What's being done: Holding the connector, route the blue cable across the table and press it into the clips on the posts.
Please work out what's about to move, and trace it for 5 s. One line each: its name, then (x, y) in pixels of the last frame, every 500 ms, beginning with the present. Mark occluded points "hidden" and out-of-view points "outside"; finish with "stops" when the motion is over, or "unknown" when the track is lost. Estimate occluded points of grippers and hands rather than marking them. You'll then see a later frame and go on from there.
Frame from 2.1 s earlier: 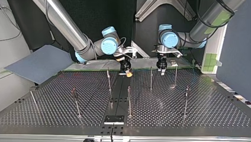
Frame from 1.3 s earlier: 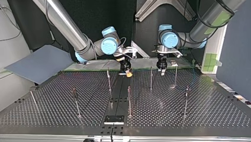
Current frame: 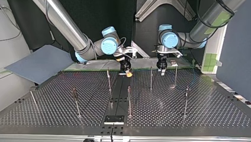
robot's left gripper: (162, 73) (162, 73) (162, 73) (162, 73) (162, 73) (162, 73) (159, 72) (159, 71) (159, 71) (159, 71) (170, 76)
robot's right gripper: (130, 72) (130, 72) (130, 72) (130, 72) (130, 72) (130, 72) (129, 72) (129, 72) (130, 67) (129, 61) (126, 66)

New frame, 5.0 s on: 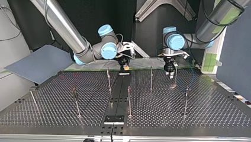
robot's left gripper: (170, 76) (166, 73) (163, 66) (161, 69) (160, 63) (149, 64) (139, 66) (140, 72) (139, 76) stops
robot's right gripper: (126, 66) (125, 68) (126, 70) (128, 70) (127, 70) (126, 71) (124, 71) (124, 72) (124, 72) (123, 72) (121, 76)

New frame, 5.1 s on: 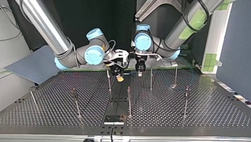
blue cable: (170, 71) (169, 71) (168, 73) (168, 74) (167, 76) (167, 77) (166, 78) (166, 78) (165, 78) (164, 78) (163, 78)
robot's left gripper: (140, 75) (140, 77) (141, 81) (144, 86) (142, 90) (143, 98) (146, 106) (144, 104) (143, 99) (143, 90) (136, 82)
robot's right gripper: (120, 76) (116, 78) (111, 80) (109, 83) (107, 87) (107, 90) (100, 99) (97, 99) (95, 98) (93, 97) (92, 97)

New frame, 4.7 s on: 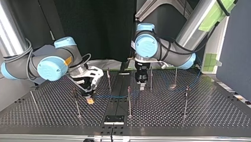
blue cable: (164, 78) (163, 78) (162, 78) (162, 78) (162, 78) (162, 78) (162, 78) (162, 78) (161, 78) (160, 77) (159, 76)
robot's left gripper: (141, 86) (132, 80) (121, 78) (122, 88) (118, 96) (117, 99) (118, 99) (119, 100) (116, 99) (117, 92) (120, 86)
robot's right gripper: (93, 97) (91, 98) (89, 98) (89, 98) (89, 98) (89, 98) (89, 98) (88, 99) (90, 98) (93, 93) (96, 85)

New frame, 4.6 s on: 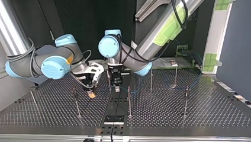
blue cable: (160, 76) (159, 75) (158, 74) (158, 73) (157, 73) (156, 72) (155, 73) (154, 73) (154, 73) (153, 75) (152, 75)
robot's left gripper: (118, 91) (120, 85) (120, 80) (120, 68) (123, 59) (122, 61) (118, 69) (117, 71) (119, 74) (119, 81) (120, 81)
robot's right gripper: (94, 92) (96, 83) (96, 74) (97, 69) (97, 64) (95, 59) (91, 62) (92, 65) (91, 67) (89, 71) (85, 76)

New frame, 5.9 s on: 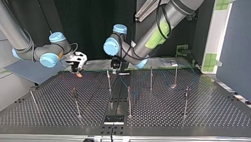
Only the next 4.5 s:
blue cable: (150, 75) (149, 75) (147, 75) (147, 75) (147, 75) (147, 75) (147, 75) (146, 75) (145, 75) (143, 75)
robot's left gripper: (115, 71) (106, 64) (97, 59) (99, 64) (92, 72) (93, 74) (96, 72) (94, 73) (95, 74) (90, 76)
robot's right gripper: (81, 72) (76, 72) (72, 74) (71, 72) (71, 72) (71, 72) (71, 72) (71, 72) (65, 78) (59, 83)

